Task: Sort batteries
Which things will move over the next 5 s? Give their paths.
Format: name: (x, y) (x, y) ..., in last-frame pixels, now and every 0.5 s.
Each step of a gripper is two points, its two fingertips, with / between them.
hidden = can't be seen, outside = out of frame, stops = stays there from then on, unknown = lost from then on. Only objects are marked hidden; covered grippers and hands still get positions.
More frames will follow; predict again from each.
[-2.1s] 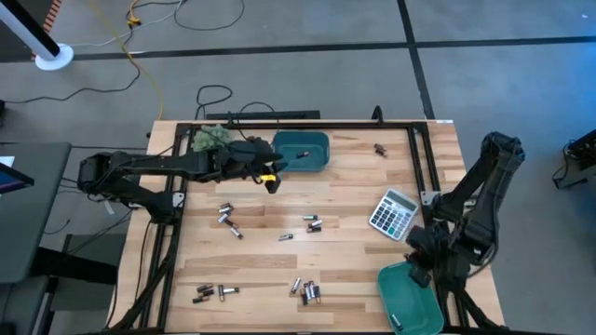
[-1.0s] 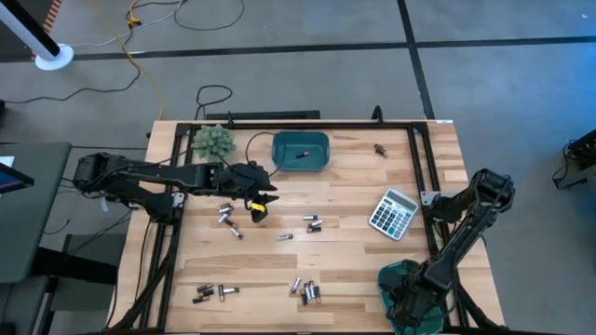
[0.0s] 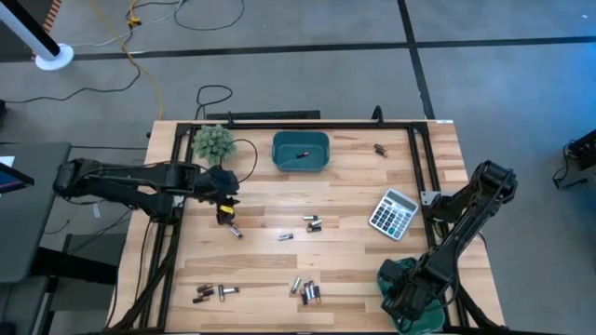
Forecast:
robot's left gripper: (237, 193)/(239, 200) (237, 192)/(240, 198) (254, 190)/(256, 197) (245, 192)/(247, 199) (231, 195)/(234, 202) (222, 198)/(225, 204) (222, 198)/(225, 205) (224, 202)/(226, 208) (226, 198)/(227, 200) (241, 172)/(242, 173) (287, 162)/(288, 163)
robot's right gripper: (390, 298)/(395, 290) (394, 297)/(398, 290) (409, 276)/(411, 274) (388, 239)/(388, 239) (349, 223)/(350, 222) (348, 238)/(348, 238) (346, 237)/(347, 237) (347, 237)/(347, 236) (347, 236)/(348, 236) (358, 233)/(358, 233) (370, 234)/(371, 233)

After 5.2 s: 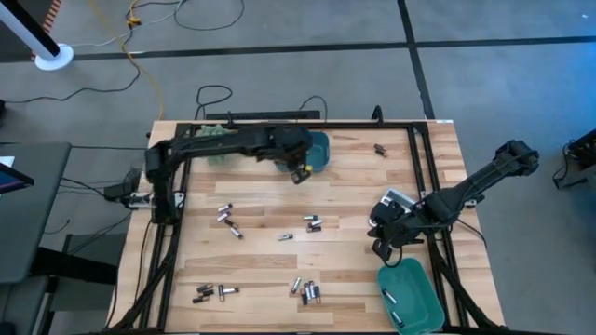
robot's left gripper: (300, 154)/(302, 156) (307, 148)/(308, 150) (302, 147)/(303, 151) (301, 138)/(302, 143) (287, 122)/(287, 126) (261, 126)/(263, 129) (246, 147)/(248, 149) (246, 162)/(248, 164) stops
robot's right gripper: (369, 236)/(369, 236) (366, 229)/(366, 229) (360, 205)/(360, 205) (355, 195)/(356, 195) (348, 160)/(352, 159) (367, 135)/(377, 133) (376, 150)/(384, 144) (382, 153)/(389, 147) (382, 158)/(389, 152) (379, 159)/(386, 153) (380, 159)/(384, 154)

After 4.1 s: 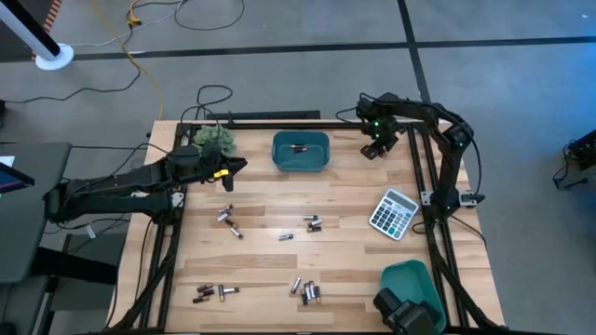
silver and black battery: hidden hidden hidden hidden hidden (397, 322) (397, 322) (398, 321) (399, 320) (400, 319) (410, 303)
robot's right gripper: (381, 158)/(388, 152) (379, 159)/(385, 153) (381, 160)/(385, 156) (379, 161)/(382, 156) (380, 146)/(384, 141) (375, 145)/(381, 144) (366, 153)/(378, 152) (371, 153)/(383, 153) (347, 150)/(358, 153) (363, 157)/(372, 158) (378, 145)/(387, 147)

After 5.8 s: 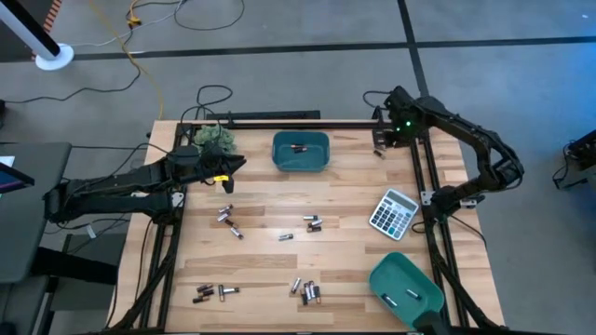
black and copper battery: (379, 154) (379, 154) (379, 154) (379, 154) (379, 154) (379, 155) (375, 161) (365, 176) (356, 189) (350, 199) (344, 207)
robot's right gripper: (384, 147)/(392, 147) (364, 130)/(372, 128) (374, 139)/(380, 135) (383, 148)/(389, 143) (381, 152)/(386, 147) (382, 150)/(383, 149) (385, 145)/(385, 145) (376, 142)/(380, 138) (377, 147)/(383, 139) (381, 151)/(385, 145) (383, 149)/(383, 148)

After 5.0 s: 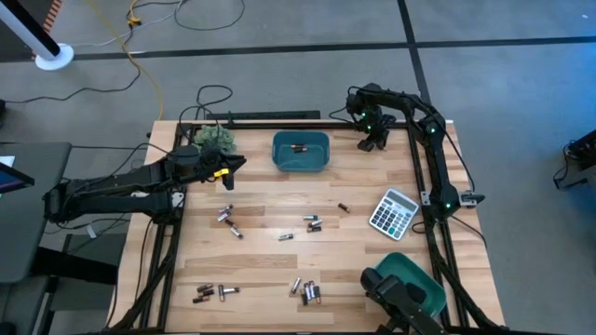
black and copper battery: (379, 146) (382, 140) (384, 136) hidden hidden hidden hidden hidden (301, 154) stops
robot's left gripper: (245, 157)/(246, 159) (245, 157)/(246, 159) (245, 157)/(246, 159) (245, 157)/(246, 159) (245, 157)/(246, 159) (245, 157)/(246, 159) (245, 157)/(246, 159) (244, 158)/(246, 161) (244, 154)/(246, 157) (261, 152)/(263, 155) (262, 176)/(263, 180)
robot's right gripper: (383, 149)/(383, 148) (385, 144)/(386, 143) (384, 134)/(385, 134) (340, 116)/(341, 116) (296, 154)/(297, 153) (304, 159)/(304, 158) (299, 156)/(302, 151) (307, 144)/(311, 139) (331, 140)/(335, 135) (374, 173)/(379, 171) (375, 198)/(380, 194)

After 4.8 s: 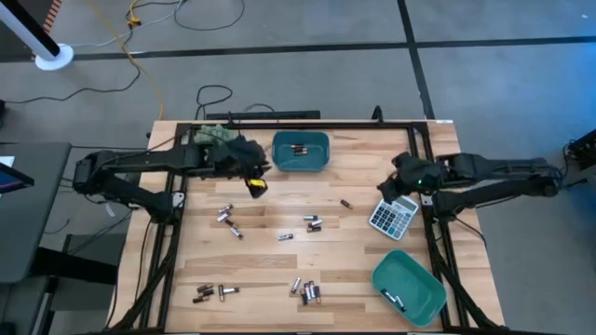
robot's left gripper: (269, 165)/(271, 168) (246, 192)/(248, 194) (240, 210)/(242, 213) (232, 201)/(235, 205) (226, 201)/(230, 209) (222, 202)/(226, 210) (224, 204)/(226, 209) (237, 192)/(238, 194) (286, 192)/(286, 194) (348, 240)/(347, 243) (384, 272)/(383, 274)
robot's right gripper: (377, 189)/(381, 187) (373, 208)/(378, 204) (371, 215)/(375, 210) (365, 219)/(370, 214) (352, 212)/(356, 209) (347, 212)/(352, 209) (347, 212)/(351, 209) (350, 212)/(354, 209) (358, 206)/(362, 203) (357, 200)/(361, 198) (357, 206)/(361, 203)

